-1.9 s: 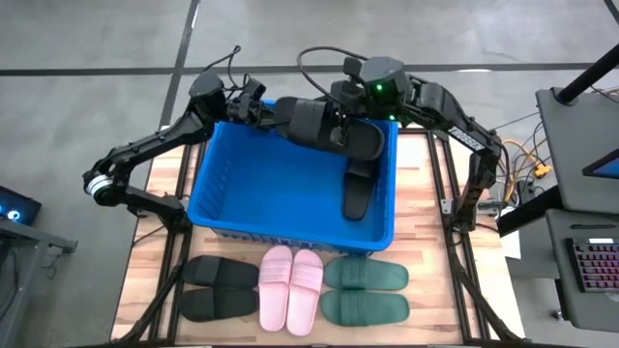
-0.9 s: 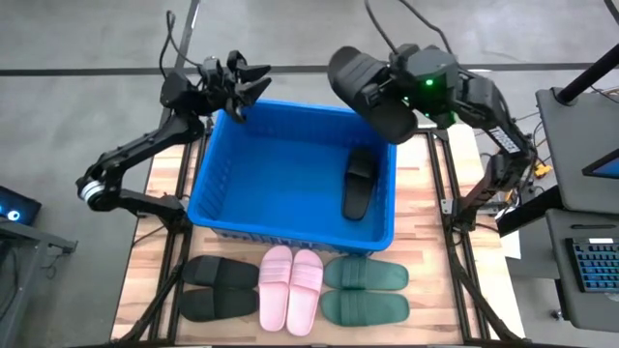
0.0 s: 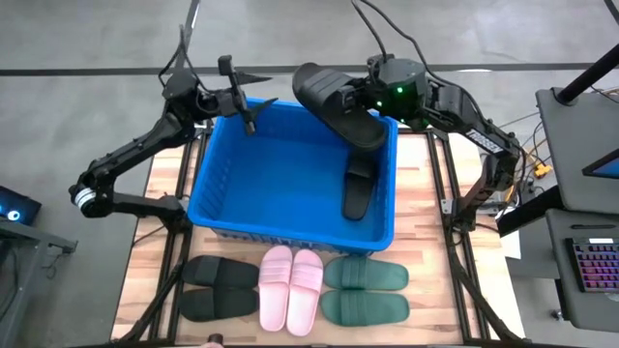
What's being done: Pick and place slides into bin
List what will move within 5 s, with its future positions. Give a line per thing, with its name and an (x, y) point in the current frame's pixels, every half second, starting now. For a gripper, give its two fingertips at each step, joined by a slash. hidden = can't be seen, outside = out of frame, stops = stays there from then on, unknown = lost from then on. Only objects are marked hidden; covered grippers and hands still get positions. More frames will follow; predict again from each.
black slide sandal: (339, 106) (334, 111) (335, 106) (333, 108) (331, 110) (331, 106) (331, 106) (328, 102) (323, 105) (319, 98) (318, 106)
robot's left gripper: (270, 79)/(276, 97) (281, 84)/(286, 101) (283, 85)/(288, 102) (289, 87)/(294, 103) (294, 85)/(297, 93) (295, 86)/(295, 89) (292, 85)/(292, 87) (287, 86)/(288, 89) (282, 90)/(282, 92) (283, 98)/(283, 100) (282, 98)/(283, 100)
robot's right gripper: (343, 79)/(343, 79) (334, 86)/(334, 86) (338, 81)/(338, 81) (333, 84)/(333, 84) (330, 86)/(330, 86) (328, 82)/(329, 81) (328, 82)/(334, 79) (337, 77)/(346, 72) (349, 72)/(357, 66) (363, 71)/(370, 63) (366, 72)/(372, 63)

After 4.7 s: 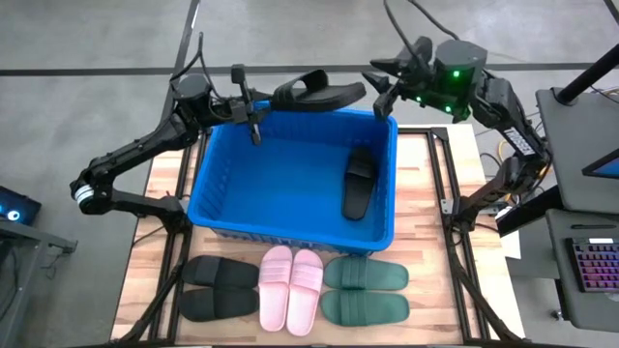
black slide sandal: (318, 94) (318, 115) (317, 136) (321, 147) (323, 148) (325, 149) (330, 161) (331, 163) (331, 164) (332, 159) (335, 151)
robot's left gripper: (282, 98)/(283, 100) (282, 109)/(283, 111) (285, 126)/(285, 128) (286, 133)/(285, 135) (286, 134)/(286, 136) (290, 142)/(289, 144) (295, 150)/(294, 152) (297, 150)/(296, 152) (297, 150)/(296, 152) (297, 144)/(295, 154) (284, 135)/(283, 148)
robot's right gripper: (364, 72)/(370, 63) (382, 66)/(389, 57) (366, 98)/(369, 89) (357, 109)/(359, 96) (366, 124)/(367, 112) (351, 133)/(351, 118) (334, 148)/(332, 137) (329, 153)/(326, 142) (319, 147)/(318, 142) (319, 136)/(319, 136) (327, 123)/(327, 123)

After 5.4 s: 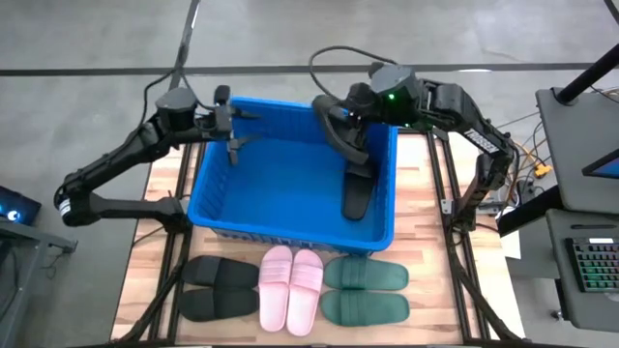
black slide sandal: (340, 130) (348, 139) (341, 155) (337, 158) (358, 161) (361, 174) (364, 174) stops
robot's left gripper: (262, 117)/(264, 130) (252, 107)/(255, 119) (251, 105)/(254, 116) (252, 106)/(255, 117) (259, 107)/(262, 118) stops
robot's right gripper: (341, 104)/(341, 104) (351, 115)/(351, 115) (348, 136)/(348, 136) (343, 134)/(343, 134) (358, 139)/(358, 139) (359, 157)/(359, 157) (362, 156)/(362, 156) (360, 160)/(362, 155) (361, 163)/(363, 154) (321, 152)/(322, 144) (346, 155)/(346, 149)

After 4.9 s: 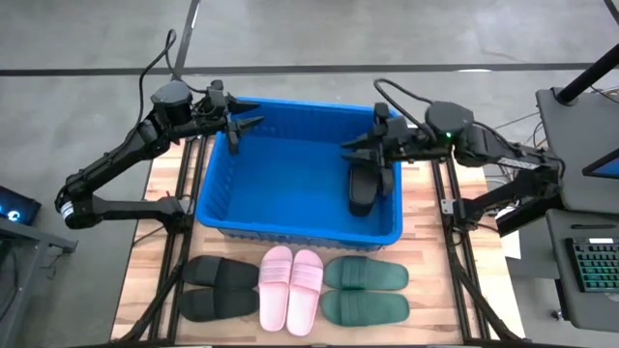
black slide sandal: (367, 175) (367, 175) (367, 175) (367, 175) (367, 175) (367, 175) (367, 175) (367, 175) (367, 175) (382, 172) (386, 170)
black slide sandal: (365, 181) (365, 181) (365, 181) (365, 181) (365, 181) (365, 181) (365, 181) (365, 181) (365, 181) (379, 178) (384, 177)
blue plastic bin: (301, 173) (301, 173) (301, 173) (301, 173) (301, 173) (301, 173) (301, 173) (301, 173) (301, 173) (323, 174) (329, 173)
robot's left gripper: (259, 105)/(262, 115) (259, 105)/(263, 115) (257, 106)/(257, 116) (257, 108)/(255, 117) (269, 115)/(267, 122) (248, 115)/(247, 122) (216, 121)/(216, 121) (209, 152)/(210, 152) (206, 170)/(207, 170) (227, 178)/(227, 178) (235, 173)/(235, 173)
robot's right gripper: (341, 153)/(341, 145) (375, 159)/(375, 154) (413, 160)/(413, 155) (440, 161)/(440, 157) (439, 163)/(439, 160) (443, 163)/(443, 160) (440, 166)/(440, 163) stops

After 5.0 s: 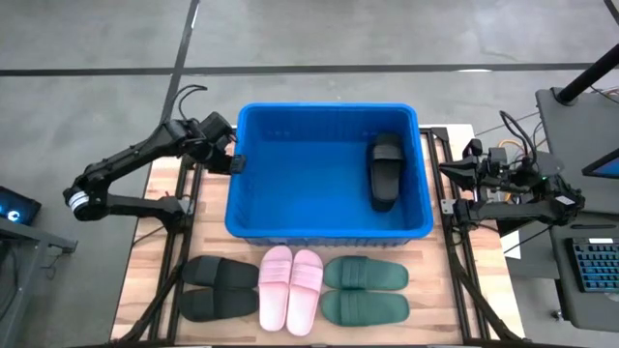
robot's left gripper: (235, 173)/(235, 173) (242, 168)/(242, 168) (229, 139)/(229, 139) (229, 111)/(229, 111) (252, 107)/(253, 114) (250, 102)/(251, 110) (240, 101)/(241, 110) (238, 106)/(238, 115) (239, 111)/(239, 119) (242, 111)/(242, 120) (244, 112)/(245, 120)
robot's right gripper: (438, 168)/(438, 166) (438, 168)/(438, 166) (442, 165)/(442, 163) (444, 162)/(444, 160) (444, 175)/(440, 164) (429, 191)/(421, 183) (410, 209)/(404, 207) (375, 247)/(372, 243) (359, 281)/(365, 278) (354, 292)/(362, 291) (363, 284)/(371, 283)

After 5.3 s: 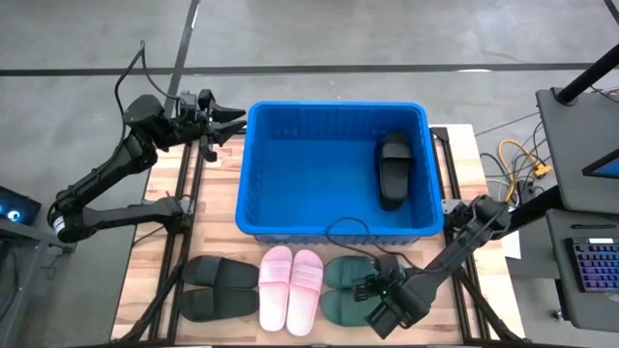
green slide sandal: (366, 274) (365, 274) (365, 275) (362, 272) (351, 242) (358, 175) (353, 154) (352, 149) (351, 143) (349, 138) (347, 134)
robot's left gripper: (245, 112)/(245, 120) (246, 112)/(246, 120) (246, 112)/(246, 120) (247, 114)/(247, 122) (246, 115)/(246, 124) (259, 134)/(254, 136) (272, 134)/(266, 135) (285, 134)/(278, 135) (293, 127)/(285, 128) (298, 127)/(291, 128) (303, 131)/(299, 131)
robot's right gripper: (368, 278)/(377, 276) (360, 277)/(368, 276) (352, 282)/(356, 282) (349, 279)/(349, 279) (341, 246)/(341, 245) (342, 181)/(343, 181) (333, 163)/(334, 163) (332, 161)/(332, 161) (332, 152)/(332, 152) (327, 145)/(327, 145) (325, 146)/(325, 146)

